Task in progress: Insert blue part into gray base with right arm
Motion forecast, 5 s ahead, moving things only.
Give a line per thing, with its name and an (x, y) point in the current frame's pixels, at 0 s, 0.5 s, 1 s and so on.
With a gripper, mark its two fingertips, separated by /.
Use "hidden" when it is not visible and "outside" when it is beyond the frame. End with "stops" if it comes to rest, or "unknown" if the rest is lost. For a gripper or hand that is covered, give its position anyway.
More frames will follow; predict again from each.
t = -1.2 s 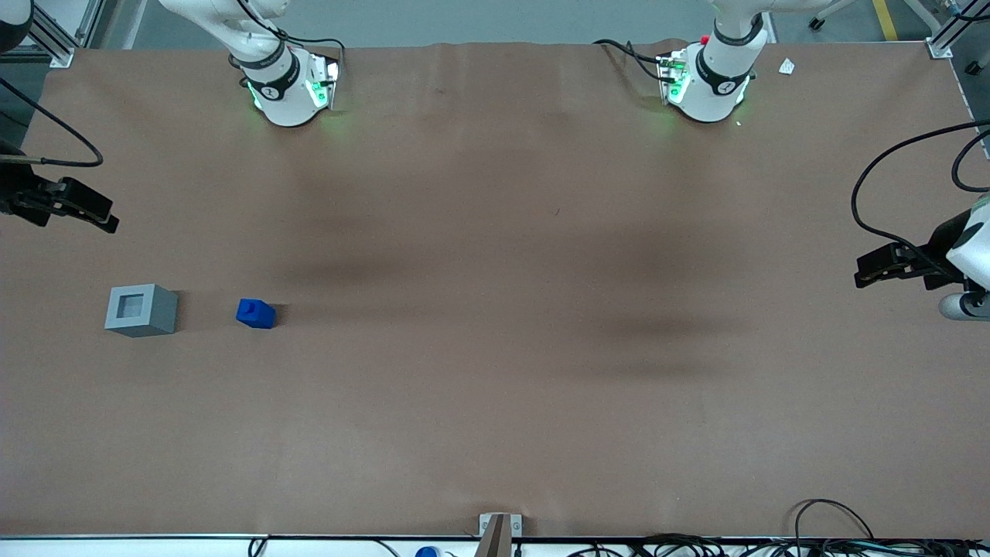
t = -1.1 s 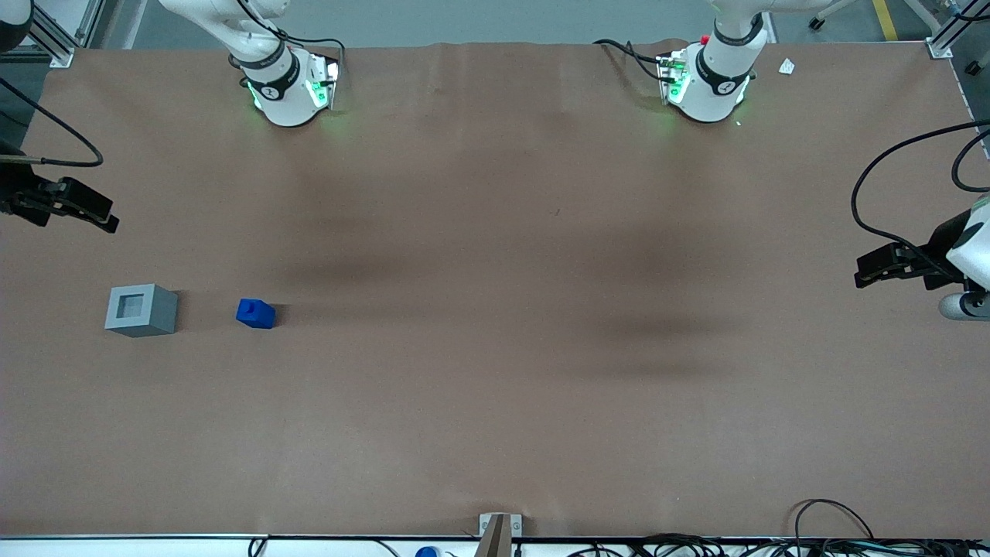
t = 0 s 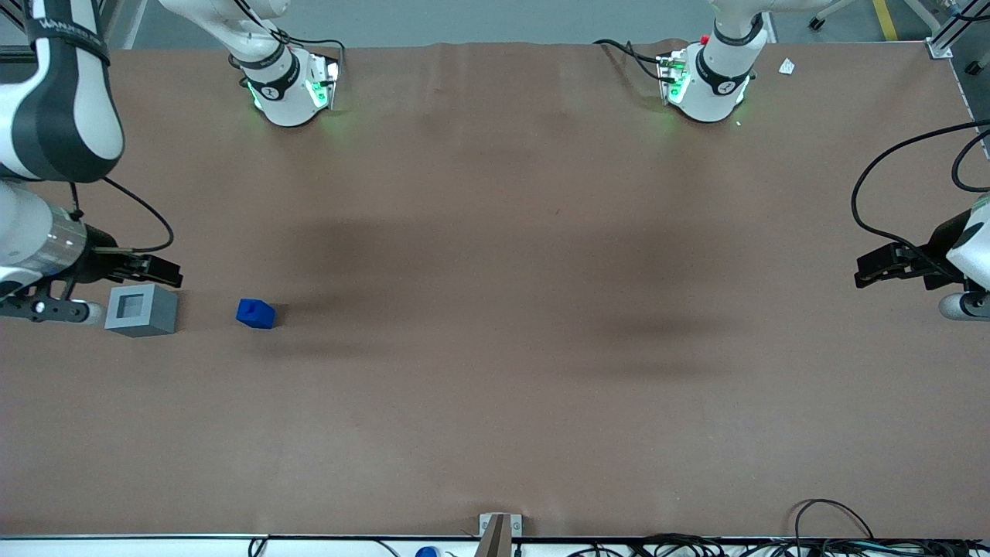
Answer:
blue part: (257, 314) (257, 314) (257, 314) (257, 314) (257, 314) (257, 314) (255, 315) (231, 311) (165, 305) (146, 303) (133, 302)
gripper: (127, 278)/(178, 282) (171, 294)/(217, 298) (205, 310)/(247, 314) (224, 314)/(263, 317) (230, 313)/(269, 316) (235, 312)/(268, 315) (242, 313)/(263, 315) (218, 310)/(239, 311) (147, 307)/(170, 305) (107, 302)/(131, 300) (101, 299)/(124, 298)

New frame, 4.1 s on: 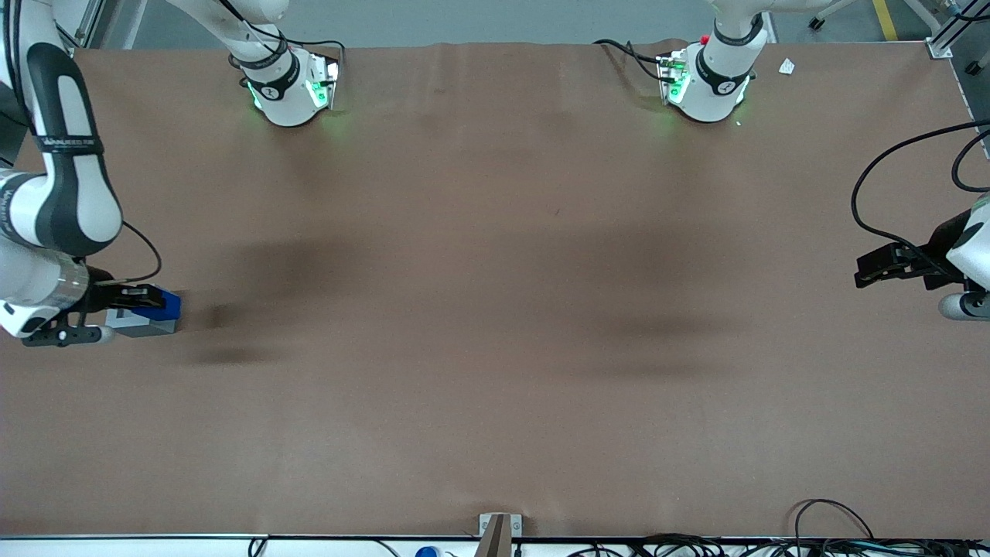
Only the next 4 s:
blue part: (158, 305) (145, 303) (132, 302) (119, 300) stops
gripper: (140, 306)/(163, 304) (104, 301)/(128, 300) (102, 300)/(124, 299) (101, 300)/(124, 299) (103, 303)/(126, 302) (104, 305)/(126, 304) (106, 306)/(128, 305) (89, 310)/(130, 308) (75, 309)/(119, 305)

